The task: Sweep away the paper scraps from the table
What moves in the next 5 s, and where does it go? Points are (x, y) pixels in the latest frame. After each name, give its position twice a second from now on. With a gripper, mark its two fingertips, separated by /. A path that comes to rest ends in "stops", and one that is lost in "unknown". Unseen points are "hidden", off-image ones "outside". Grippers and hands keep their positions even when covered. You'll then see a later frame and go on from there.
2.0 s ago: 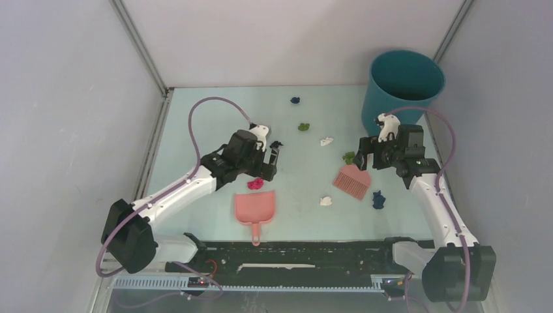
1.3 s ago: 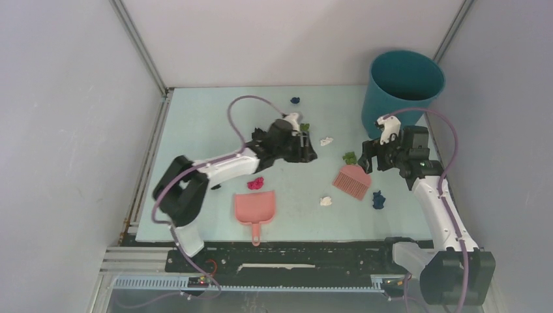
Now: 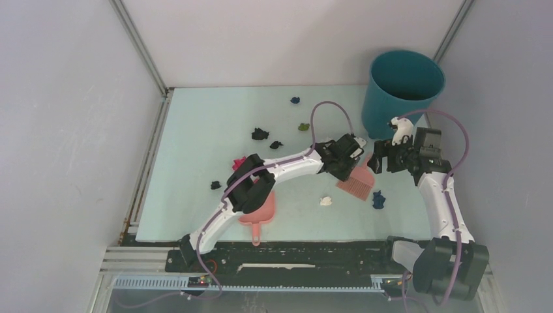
pink hand brush: (357, 182) (342, 187) (322, 192) (306, 196) (308, 199) (309, 198) (309, 198) hidden hidden (292, 180) (293, 183)
white paper scrap: (326, 201) hidden hidden hidden hidden hidden hidden hidden (293, 204) stops
robot's left gripper: (343, 176)/(347, 179) (345, 179)/(345, 179) (335, 172)/(335, 172) (321, 171)/(322, 174) (309, 185)/(314, 197) (306, 205)/(309, 215) (307, 212)/(307, 212) (303, 190)/(303, 190) (287, 179)/(287, 179) stops
robot's right gripper: (369, 163)/(389, 159) (371, 163)/(391, 159) (373, 167)/(388, 162) (356, 181)/(366, 170) (360, 180)/(371, 170) (362, 178)/(374, 169) (364, 177)/(377, 169) (362, 180)/(373, 170) (350, 192)/(357, 175) (331, 189)/(330, 167) (325, 186)/(324, 178)

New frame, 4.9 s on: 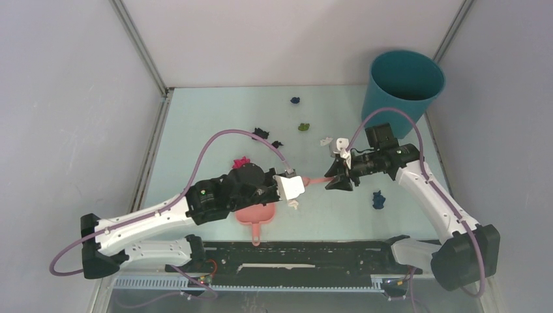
pink hand brush: (293, 183) (293, 183) (299, 189) (301, 199) (300, 202) (304, 196) (308, 194) (309, 191) (310, 190) (310, 192) (313, 187)
robot's left gripper: (287, 182)/(287, 182) (285, 179)/(285, 179) (298, 187)/(301, 202) (288, 175)/(294, 201) (301, 189)/(303, 200) (304, 191)/(304, 191) (312, 195)/(312, 195) (314, 183)/(314, 183) (315, 182)/(315, 182) (315, 184)/(315, 184) (311, 176)/(315, 182)
robot's right gripper: (325, 187)/(324, 177) (324, 183)/(324, 183) (332, 189)/(332, 189) (333, 196)/(333, 196) (331, 199)/(331, 199) (340, 182)/(339, 170) (339, 183)/(336, 171) (336, 184)/(334, 177) (335, 183)/(333, 178) (335, 181)/(334, 178) (337, 178)/(337, 177)

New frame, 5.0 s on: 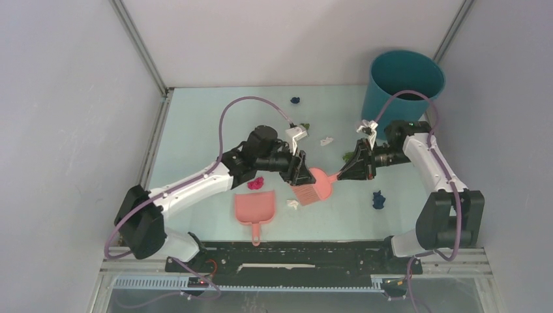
pink hand brush: (314, 187) (317, 180) (317, 178) (318, 177) (319, 175) (324, 172) (331, 168) (334, 166) (334, 166) (371, 162) (401, 181)
pink dustpan: (255, 211) (255, 211) (255, 211) (264, 212) (271, 220) (283, 220) (303, 213) (314, 209) (314, 209) (311, 218) (311, 221)
white paper scrap: (293, 204) (293, 204) (293, 204) (295, 205) (299, 210) (309, 211) (324, 206) (332, 203) stops
robot's left gripper: (309, 174)/(315, 181) (258, 209)/(273, 212) (249, 234)/(264, 238) (253, 236)/(259, 238) (258, 239)/(263, 241) (259, 238)/(263, 243) (285, 219)/(292, 229) (280, 219)/(289, 231) (287, 224)/(290, 228) (286, 225)/(289, 229) (280, 228)/(282, 233)
robot's right gripper: (338, 176)/(338, 175) (341, 172)/(341, 171) (340, 170)/(340, 169) (341, 170)/(341, 169) (343, 169)/(344, 168) (344, 168)/(344, 167) (352, 163)/(353, 163) (354, 162)/(355, 161) (354, 162)/(355, 162) (379, 154)/(380, 153) (425, 176)/(427, 176)

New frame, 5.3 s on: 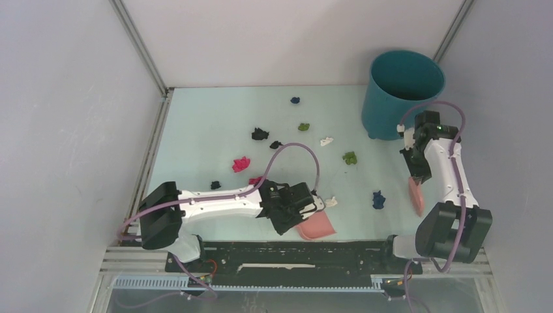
pink hand brush: (416, 194) (372, 194) (340, 193) (354, 170) (361, 148) (354, 143) (339, 149) (329, 147) (332, 130) (322, 156) (317, 164)
pink dustpan: (310, 221) (317, 218) (321, 215) (319, 212) (313, 202) (311, 198) (311, 197) (311, 196) (307, 192) (305, 190) (303, 188)
large dark blue paper scrap: (378, 200) (360, 204) (329, 220) (321, 219) (316, 209) (312, 204) (310, 203) (307, 203) (304, 199) (302, 197) (301, 196)
large green paper scrap: (350, 158) (350, 158) hidden hidden (350, 158) (344, 165) (335, 177) (328, 187) (328, 186) (328, 187) (323, 186)
white paper scrap: (326, 141) (326, 141) (326, 141) (326, 141) (326, 141) (326, 141) (326, 141) (326, 141) (326, 141) (314, 168) (305, 182)
robot's left gripper: (283, 226)/(285, 230) (290, 224)/(292, 228) (294, 221)/(296, 225) (290, 219)/(292, 223) (284, 210)/(287, 213) (282, 208)/(285, 212) (283, 209)/(286, 212) (284, 208)/(287, 211) (280, 204)/(283, 207) stops
robot's right gripper: (418, 183)/(419, 182) (375, 181)/(376, 181) (344, 181)/(345, 181) (361, 160)/(362, 159) (370, 136)/(372, 135) (341, 148)/(343, 147) (324, 166)/(325, 165) (336, 134)/(337, 133) (339, 115)/(340, 114) (322, 147)/(323, 146) (315, 163)/(316, 162)

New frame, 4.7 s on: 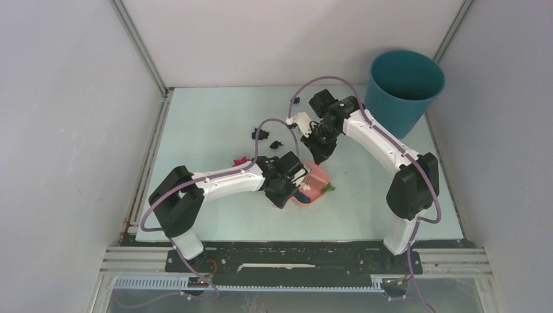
pink hand brush: (315, 175) (318, 157) (333, 154) (318, 173) (321, 156) (321, 151) (314, 165) (320, 161) (333, 145) (371, 95) (399, 72)
pink dustpan: (304, 189) (302, 187) (295, 188) (300, 188) (304, 189) (307, 189) (307, 189) (310, 189) (311, 189) (314, 190) (315, 192)
large green paper scrap: (327, 188) (320, 185) (309, 187) (308, 187) (312, 185) (315, 184) (312, 190) (315, 188) (317, 189) (318, 190) (320, 193)
robot's right gripper: (318, 162)/(319, 161) (320, 150)/(321, 149) (343, 145)/(345, 144) (321, 163)/(322, 162) (329, 153)/(331, 152) (325, 139)/(326, 138) (317, 155)/(318, 154) (325, 150)/(326, 149) (333, 143)/(334, 143) (384, 89)/(386, 89) (408, 75)/(410, 74)

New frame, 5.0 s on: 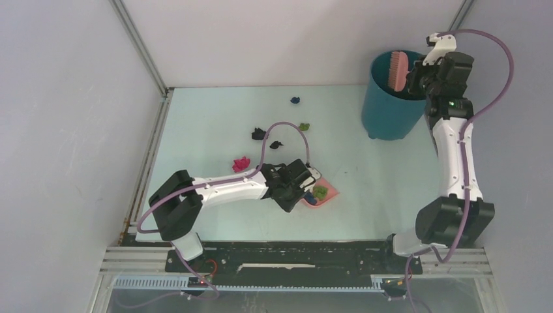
pink hand brush: (399, 72) (391, 85) (377, 90) (388, 91) (407, 113) (385, 167) (372, 187) (370, 188) (370, 188) (371, 186) (364, 178)
pink dustpan: (315, 192) (314, 193) (314, 192) (313, 182) (322, 124) (338, 82) (356, 65) (376, 74) (373, 67) (363, 42) (313, 96)
teal bin: (402, 93) (402, 94) (392, 107) (389, 113) stops
large dark blue paper scrap: (310, 199) (309, 200) (308, 199) (307, 189) (318, 139) (336, 100) hidden (366, 91) hidden hidden hidden
large green paper scrap: (320, 193) (318, 194) (318, 194) (317, 183) (328, 130) (345, 91) (369, 74) (381, 90) hidden hidden hidden
robot's left gripper: (288, 205)/(291, 208) (287, 206)/(290, 209) (286, 206)/(289, 209) (282, 201)/(285, 204) (291, 154)/(295, 157) (310, 110)/(314, 113) (329, 92)/(332, 96) (341, 84)/(342, 87) (339, 74)/(339, 77) (332, 67)/(335, 71) (275, 111)/(279, 114)
robot's right gripper: (408, 75)/(410, 75) (398, 93)/(399, 93) (387, 96)/(389, 96) (391, 102)/(392, 102) (421, 120)/(423, 119) (402, 173)/(404, 172) (387, 192)/(388, 191) (385, 191)/(387, 190) (385, 191)/(387, 190) (385, 190)/(387, 189) (383, 179)/(385, 178)

